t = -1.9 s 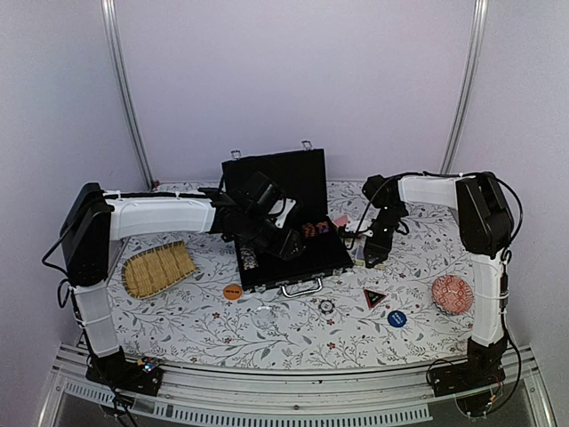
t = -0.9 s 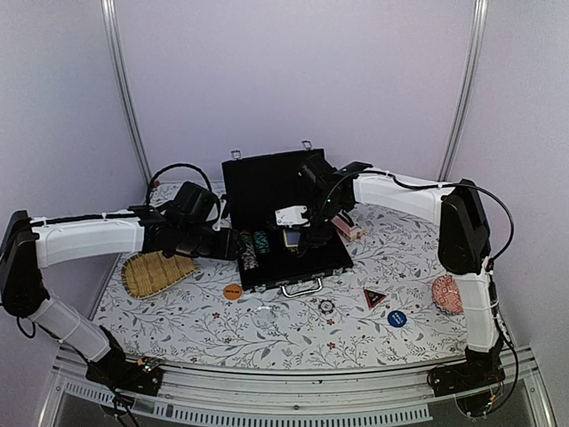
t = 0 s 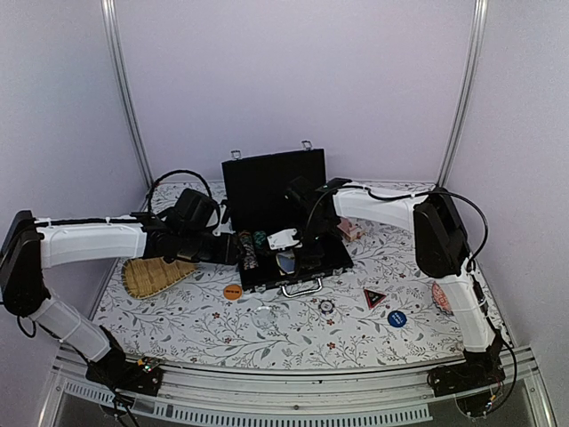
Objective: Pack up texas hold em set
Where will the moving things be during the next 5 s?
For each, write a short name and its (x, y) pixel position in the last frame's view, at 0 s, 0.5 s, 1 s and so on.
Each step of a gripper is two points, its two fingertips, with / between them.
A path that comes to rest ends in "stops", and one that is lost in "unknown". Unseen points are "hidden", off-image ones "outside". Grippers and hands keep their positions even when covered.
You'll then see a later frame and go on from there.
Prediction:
red card deck: (349, 228) (349, 228) (349, 228) (349, 228) (349, 228) (349, 228) (349, 227) (353, 226) (365, 221) (317, 309) (298, 325)
robot's left gripper: (229, 253)/(245, 253) (257, 233)/(270, 234) (286, 246)/(286, 246) (289, 254)/(289, 254) (289, 241)/(299, 245) (280, 240)/(297, 245) (280, 243)/(296, 248) (280, 245)/(296, 250) (275, 239)/(291, 246) (249, 255)/(265, 264) (233, 254)/(251, 264)
robot's right gripper: (297, 274)/(288, 250) (315, 264)/(307, 239) (382, 265)/(389, 245) (382, 264)/(391, 246) (372, 245)/(386, 227) (356, 233)/(373, 221) (343, 234)/(360, 222) (354, 236)/(367, 228) (368, 229)/(378, 215) (328, 321)/(324, 299) (309, 335)/(303, 313)

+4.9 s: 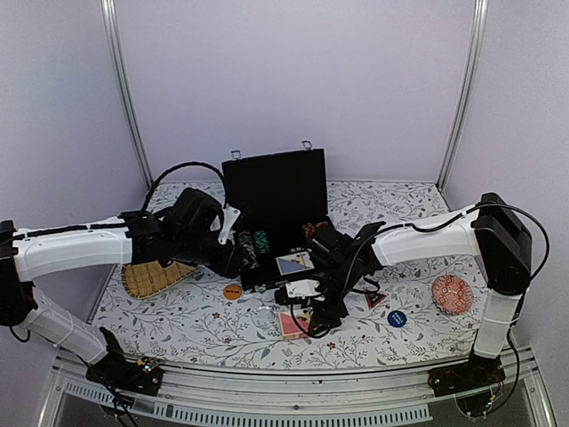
red card deck: (298, 324) (300, 327) (301, 327) (301, 327) (302, 327) (304, 327) (308, 322) (309, 297) (297, 262) (285, 228) (285, 230)
robot's left gripper: (235, 255)/(253, 264) (235, 261)/(252, 270) (275, 288)/(292, 309) (300, 319)/(312, 346) (297, 311)/(309, 339) (297, 320)/(307, 343) (301, 319)/(309, 339) (303, 259)/(313, 281) (279, 221)/(289, 239) (278, 217)/(286, 235) (280, 223)/(287, 241)
robot's right gripper: (310, 333)/(304, 311) (309, 338)/(302, 311) (343, 302)/(344, 264) (382, 265)/(395, 234) (380, 266)/(393, 236) (379, 269)/(390, 240) (379, 272)/(389, 243) (379, 272)/(389, 245) stops

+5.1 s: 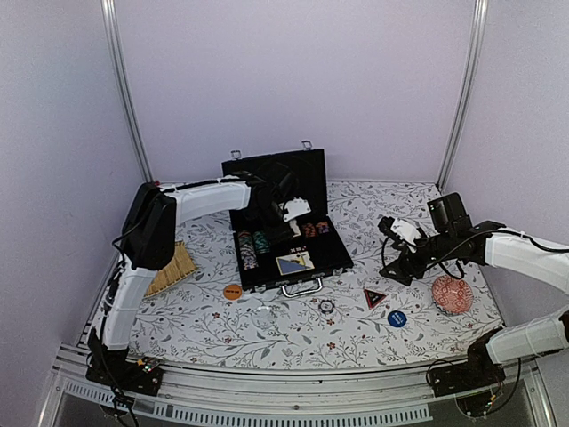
robot's left gripper: (280, 223)/(287, 241) (283, 227)/(289, 245) (284, 230)/(290, 248) (285, 231)/(291, 249) (291, 221)/(297, 242) (287, 226)/(293, 246) (281, 229)/(287, 247) (281, 228)/(288, 249) (279, 228)/(286, 249) (280, 238)/(280, 239) (268, 238)/(268, 238)
robot's right gripper: (381, 273)/(393, 247) (380, 276)/(392, 251) (380, 276)/(392, 252) (380, 278)/(392, 253) (380, 278)/(391, 254) (380, 280)/(391, 256) (380, 281)/(391, 257) (379, 282)/(390, 257) stops

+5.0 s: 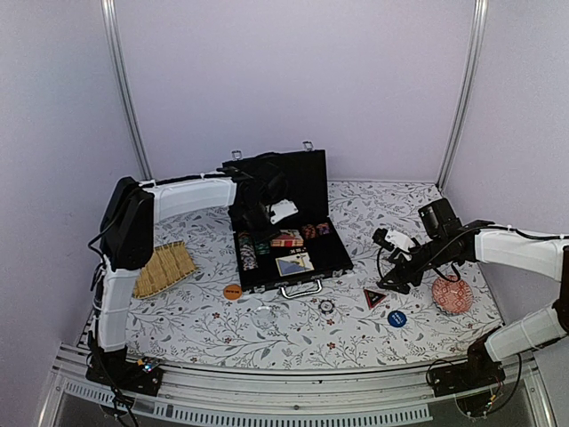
robot's left gripper: (268, 238)/(268, 238) (275, 239)/(275, 239) (282, 237)/(282, 237) (289, 251)/(289, 251) (287, 250)/(287, 250) (287, 234)/(287, 234) (283, 240)/(283, 240) (283, 211)/(289, 218) (283, 241)/(296, 257) (253, 289)/(266, 300) (234, 291)/(250, 301)
robot's right gripper: (379, 285)/(389, 262) (379, 286)/(389, 262) (379, 287)/(389, 264) (379, 288)/(389, 265) (379, 289)/(389, 266) (379, 289)/(389, 266) (379, 289)/(388, 266) (377, 280)/(387, 257) (376, 272)/(383, 251) (345, 302)/(346, 282) (327, 315)/(326, 294)

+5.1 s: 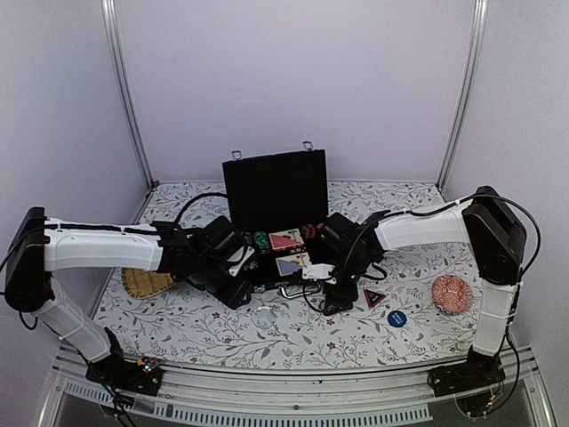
black and white poker chip: (326, 306) (326, 306) (326, 306) (327, 303) (325, 281) (323, 269) (322, 267) (322, 267) (314, 266) hidden hidden
robot's left gripper: (233, 291)/(249, 301) (231, 288)/(246, 297) (230, 285)/(245, 294) (243, 270)/(259, 273) (269, 266)/(281, 264) (300, 277)/(310, 274) (313, 273)/(321, 270) (320, 272)/(322, 271) (312, 270)/(312, 270) (266, 261)/(267, 261) (253, 271)/(253, 272)
robot's right gripper: (326, 315)/(325, 294) (328, 316)/(327, 297) (326, 315)/(325, 302) (328, 313)/(327, 300) (327, 288)/(328, 275) (322, 275)/(323, 261) (321, 276)/(322, 263) (321, 278)/(322, 265) (327, 277)/(329, 256) (363, 284)/(367, 266) (361, 281)/(364, 263)

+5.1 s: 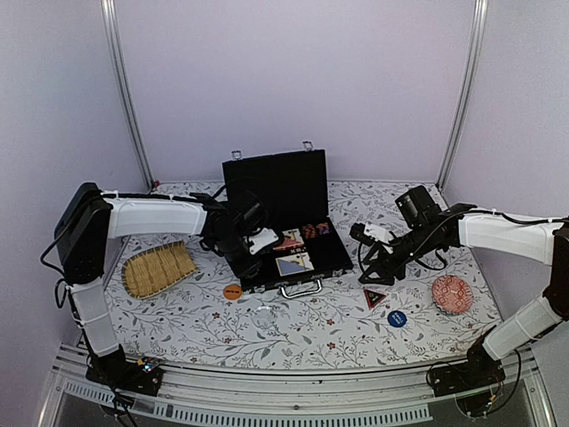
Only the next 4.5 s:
robot's left gripper: (252, 272)/(253, 272) (251, 267)/(252, 269) (249, 265)/(252, 271) (246, 255)/(250, 262) (247, 254)/(250, 259) (257, 267)/(257, 267) (252, 279)/(252, 279) (251, 274)/(251, 274) (251, 273)/(251, 273) (250, 266)/(250, 266)
robot's right gripper: (361, 281)/(364, 263) (360, 283)/(364, 266) (359, 285)/(363, 268) (359, 286)/(363, 270) (359, 287)/(363, 270) (359, 287)/(363, 271) (359, 288)/(363, 271) (359, 290)/(363, 274) (360, 291)/(363, 275) (352, 281)/(357, 266)

